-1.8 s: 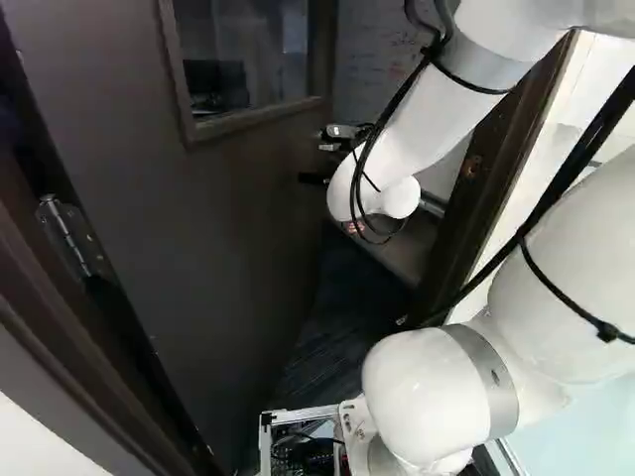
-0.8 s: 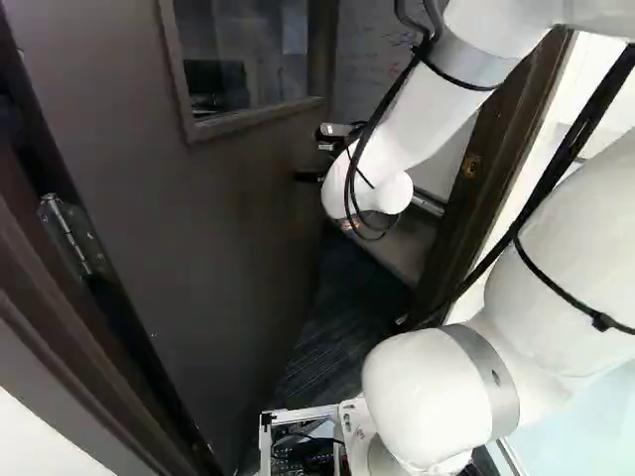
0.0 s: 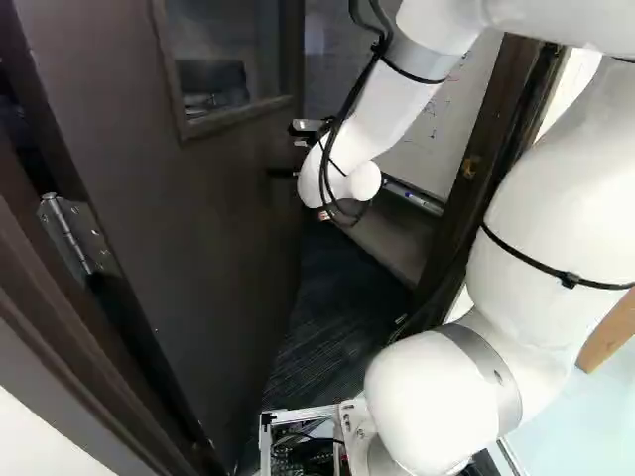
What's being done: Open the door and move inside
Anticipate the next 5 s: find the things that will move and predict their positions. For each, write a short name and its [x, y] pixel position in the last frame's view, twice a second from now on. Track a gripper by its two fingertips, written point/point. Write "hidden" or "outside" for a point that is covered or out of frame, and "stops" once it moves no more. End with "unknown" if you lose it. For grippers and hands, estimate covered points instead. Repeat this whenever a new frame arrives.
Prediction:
dark brown door with window: [174, 188] [163, 189] [154, 190] [145, 191] [136, 192] [126, 195] [117, 198] [110, 202] [106, 205] [103, 207] [101, 210]
robot's right gripper: [271, 168]/[309, 167] [255, 168]/[294, 166] [239, 168]/[278, 165] [222, 169]/[262, 165] [205, 169]/[246, 165] [188, 171]/[229, 165] [169, 173]/[211, 165] [149, 175]/[192, 165] [127, 180]/[171, 167] [104, 187]/[150, 170] [85, 196]/[131, 174]

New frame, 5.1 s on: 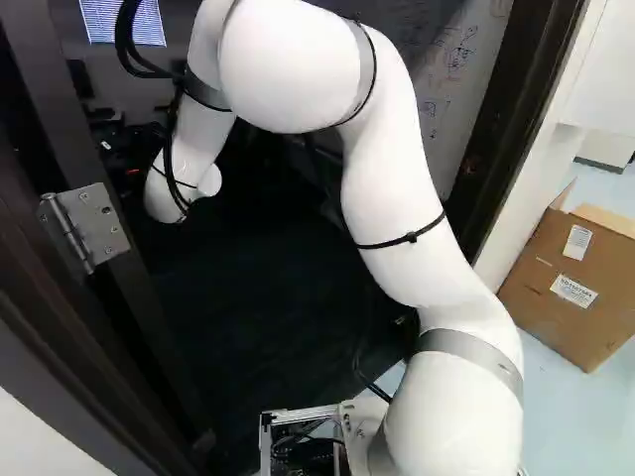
robot's right gripper: [82, 197]/[128, 175] [91, 197]/[136, 175] [111, 196]/[155, 175] [132, 193]/[175, 174] [154, 188]/[196, 172] [177, 182]/[219, 171] [200, 177]/[242, 169] [223, 173]/[263, 169] [246, 168]/[286, 169] [270, 164]/[309, 170] [286, 165]/[325, 172]

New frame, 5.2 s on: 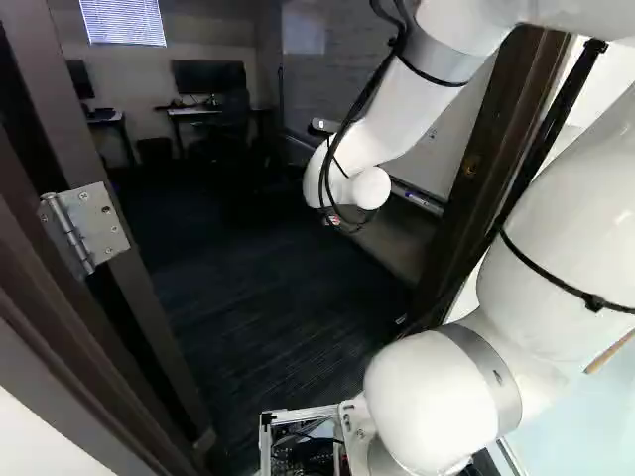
dark brown door with window: [99, 211] [99, 211] [99, 211] [99, 211] [95, 215] [81, 240] [78, 260] [76, 280] [75, 283] [77, 274] [70, 293]
robot's right gripper: [289, 166]/[328, 172] [303, 166]/[341, 172] [311, 166]/[349, 172] stops

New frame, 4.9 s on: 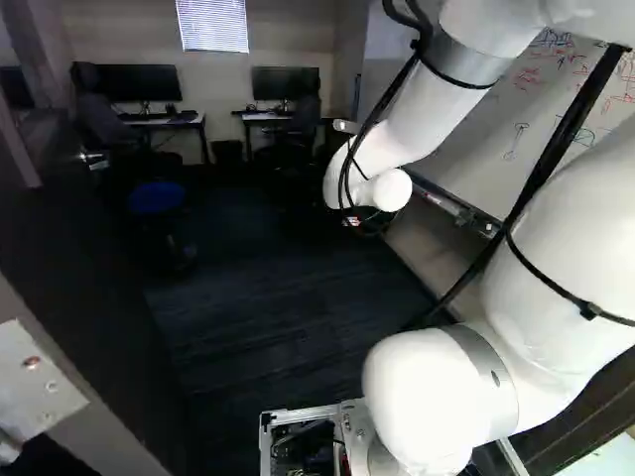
dark brown door with window: [71, 288] [66, 309] [62, 330] [58, 351] [55, 372] [50, 397] [43, 423] hidden hidden hidden hidden

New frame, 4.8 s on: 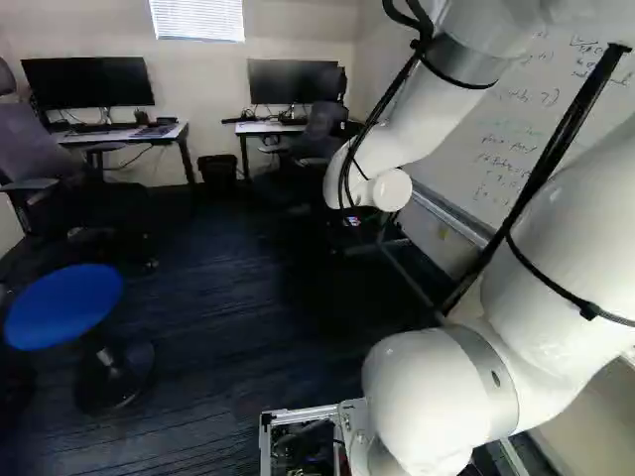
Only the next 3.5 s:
robot's right gripper: [311, 166]/[349, 172] [310, 166]/[349, 172] [310, 166]/[349, 172] [311, 166]/[349, 173] [313, 174]/[352, 179] [319, 190]/[360, 192] [326, 207]/[368, 207] [328, 215]/[371, 213]

